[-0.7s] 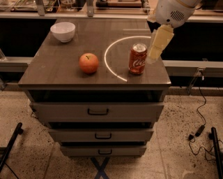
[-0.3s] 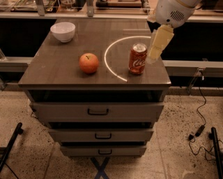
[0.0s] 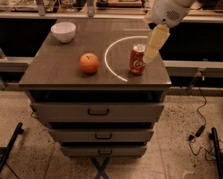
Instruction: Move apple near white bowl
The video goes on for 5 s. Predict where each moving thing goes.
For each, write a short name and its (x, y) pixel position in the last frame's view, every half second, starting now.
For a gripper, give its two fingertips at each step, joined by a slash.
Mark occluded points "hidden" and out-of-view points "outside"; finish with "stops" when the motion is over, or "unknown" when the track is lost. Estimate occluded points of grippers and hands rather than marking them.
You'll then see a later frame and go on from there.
red apple: (89, 63) (89, 63) (89, 63) (89, 63) (89, 63) (89, 63) (88, 61) (91, 48) (93, 35) (92, 23) (86, 25)
robot gripper with yellow fingers: (147, 62)/(140, 35) (123, 63)/(119, 39) (104, 66)/(103, 45) (91, 71)/(91, 50) (87, 73)/(88, 53) (85, 73)/(87, 56) (85, 70)/(86, 57) (85, 55)/(87, 43) (86, 41)/(88, 30) (83, 28)/(86, 18) (78, 29)/(80, 20)

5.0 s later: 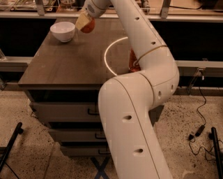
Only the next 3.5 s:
red apple: (86, 25) (85, 27) (85, 31) (84, 34) (84, 36) stops
robot gripper with yellow fingers: (78, 29)/(80, 20) (77, 31)/(79, 22) (76, 35)/(79, 26) (76, 39)/(79, 29) (75, 42)/(78, 30) (74, 45)/(78, 29) (72, 46)/(76, 25) (81, 37)/(84, 19)

